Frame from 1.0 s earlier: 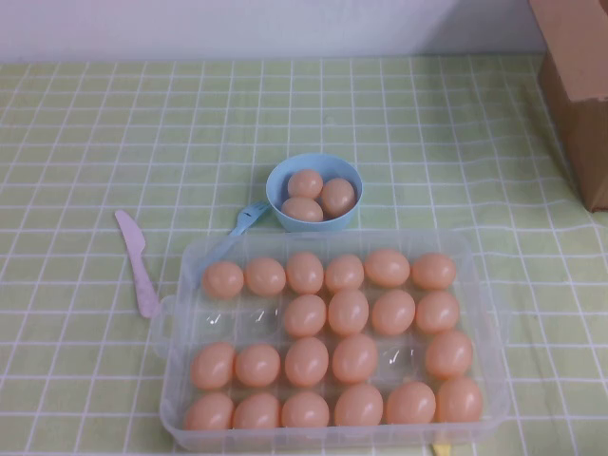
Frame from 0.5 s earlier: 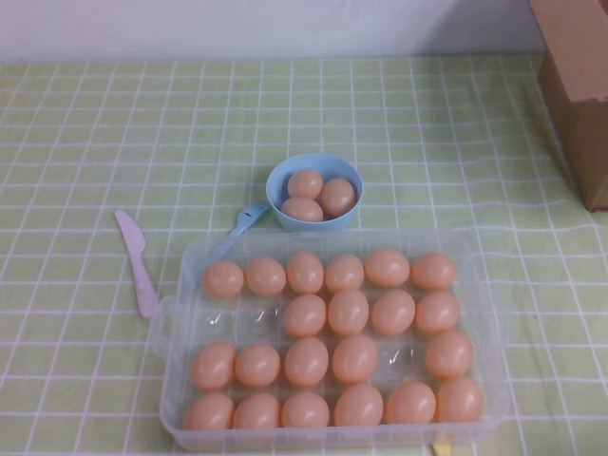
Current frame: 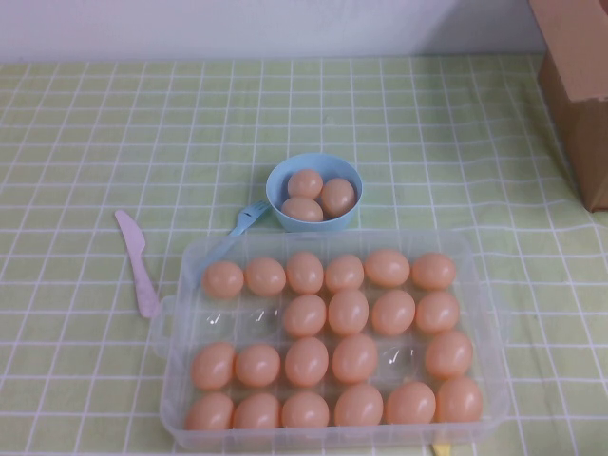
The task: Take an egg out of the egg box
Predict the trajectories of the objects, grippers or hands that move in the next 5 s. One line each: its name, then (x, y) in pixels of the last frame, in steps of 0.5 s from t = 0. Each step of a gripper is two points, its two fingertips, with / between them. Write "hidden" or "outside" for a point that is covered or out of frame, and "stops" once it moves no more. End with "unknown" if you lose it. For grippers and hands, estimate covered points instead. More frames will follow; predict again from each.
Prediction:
robot's left gripper: outside outside outside (148, 254)/(148, 254) (255, 301)/(255, 301) (271, 318)/(271, 318) (244, 316)/(274, 352) (241, 322)/(281, 370) (238, 325)/(278, 372) (240, 337)/(279, 383) (249, 350)/(270, 374)

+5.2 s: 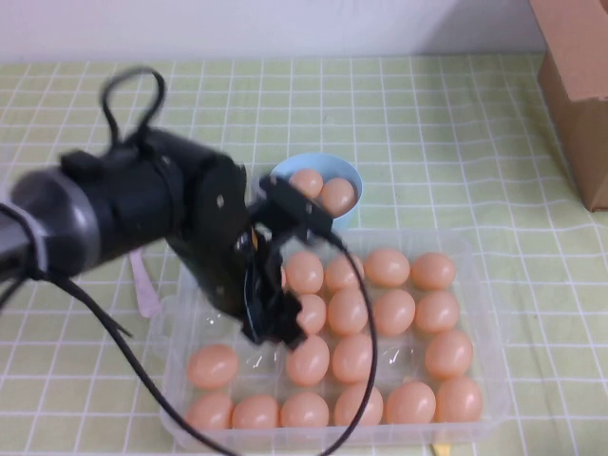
robot's left gripper: (255, 311)/(278, 335) (290, 173)/(316, 190) (313, 184)/(345, 204) (310, 141)/(331, 155) (226, 105)/(226, 105) (164, 224)/(165, 224) (72, 270)/(73, 270) outside outside outside outside

